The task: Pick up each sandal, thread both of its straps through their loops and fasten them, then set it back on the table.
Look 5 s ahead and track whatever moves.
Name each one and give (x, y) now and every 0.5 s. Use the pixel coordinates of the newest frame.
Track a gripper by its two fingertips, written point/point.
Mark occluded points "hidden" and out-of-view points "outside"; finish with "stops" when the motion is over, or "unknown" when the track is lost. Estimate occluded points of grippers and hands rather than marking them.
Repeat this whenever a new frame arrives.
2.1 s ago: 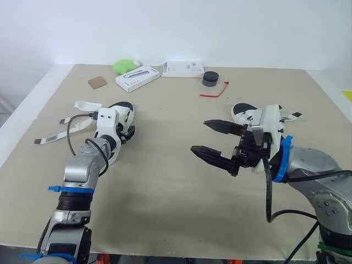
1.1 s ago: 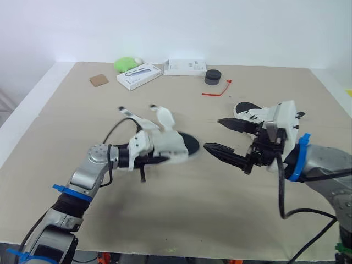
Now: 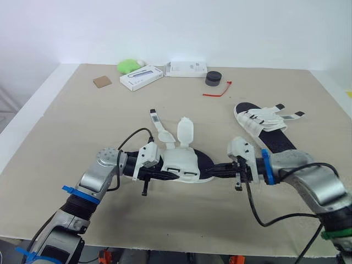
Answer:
white sandal with black insole: (172, 164) (181, 167) (177, 166) (173, 167) (168, 168) (163, 169) (160, 170) (160, 170) (158, 171) stops
left gripper: (180, 177)/(176, 163) (188, 179)/(184, 166) (185, 177)/(182, 164) (182, 178)/(179, 165) (174, 168)/(170, 159) (161, 150)/(157, 149) (155, 135)/(151, 140) (160, 123)/(154, 134) (158, 122)/(154, 129) (161, 125)/(158, 128) (179, 162)/(177, 155)
right gripper: (205, 170)/(205, 172) (200, 165)/(201, 169) (193, 164)/(194, 168) (188, 165)/(189, 169) (185, 166)/(186, 170) (181, 168)/(182, 172) (178, 169)/(179, 173) (178, 169)/(179, 173) (177, 170)/(178, 174) stops

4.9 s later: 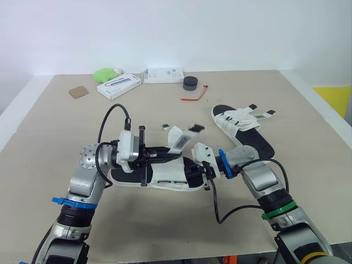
white sandal with black insole: (158, 173) (156, 173) (154, 174) (154, 174) (154, 174) (153, 174) stops
left gripper: (181, 156)/(179, 150) (169, 189)/(166, 175) (156, 223)/(152, 201) (172, 210)/(164, 195) (174, 201)/(169, 198) (165, 169)/(162, 171) (166, 151)/(163, 153) (163, 162)/(161, 163) (164, 165)/(161, 166) (166, 181)/(164, 180) (169, 187)/(168, 179)
right gripper: (177, 172)/(178, 175) (175, 172)/(176, 176) (174, 173)/(175, 177) (174, 173)/(175, 177) (173, 173)/(175, 177) (173, 173)/(174, 177) (170, 174)/(171, 178) stops

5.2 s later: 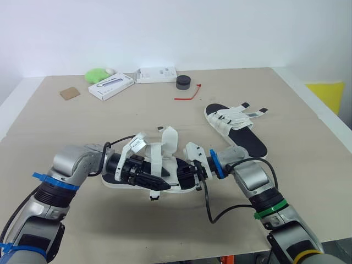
left gripper: (171, 187)/(170, 174) (172, 166)/(168, 161) (163, 178)/(160, 170) (145, 180)/(143, 166) (152, 205)/(148, 184) (158, 221)/(152, 196) (161, 215)/(157, 202) (162, 197)/(160, 194) (163, 176)/(161, 176) (165, 158)/(163, 161) (172, 156)/(169, 158)

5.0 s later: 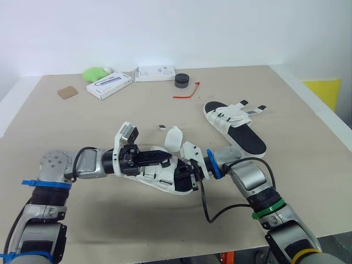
left gripper: (172, 156)/(169, 158) (175, 154)/(172, 157) (177, 148)/(174, 152) (177, 138)/(173, 145) (176, 129)/(172, 139) (159, 148)/(156, 155) (147, 178)/(144, 179) (145, 173)/(142, 175) (151, 123)/(149, 133) (165, 123)/(161, 134) (177, 112)/(173, 123)
right gripper: (167, 173)/(168, 177) (167, 174)/(168, 177) (166, 174)/(167, 178) (166, 175)/(167, 178) (165, 175)/(166, 179) (166, 174)/(167, 178) (169, 172)/(170, 176) (172, 166)/(173, 170) stops

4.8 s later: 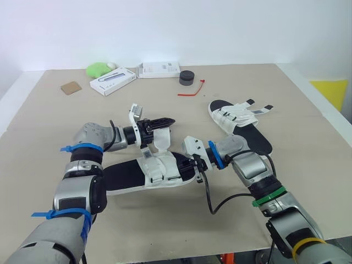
left gripper: (175, 120)/(171, 130) (180, 100)/(176, 112) (187, 118)/(183, 125) (189, 128)/(185, 131) (191, 168)/(188, 164) (181, 190)/(179, 172) (178, 198)/(176, 184) (176, 205)/(172, 196) (174, 208)/(169, 203) (172, 189)/(168, 187) (171, 170)/(167, 170)

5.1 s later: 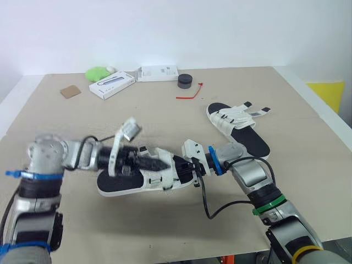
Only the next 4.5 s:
left gripper: (171, 166)/(167, 167) (173, 154)/(169, 156) (173, 156)/(170, 158) (173, 162)/(170, 163) (171, 165)/(167, 166) (169, 165)/(166, 165) (170, 166)/(168, 164) stops

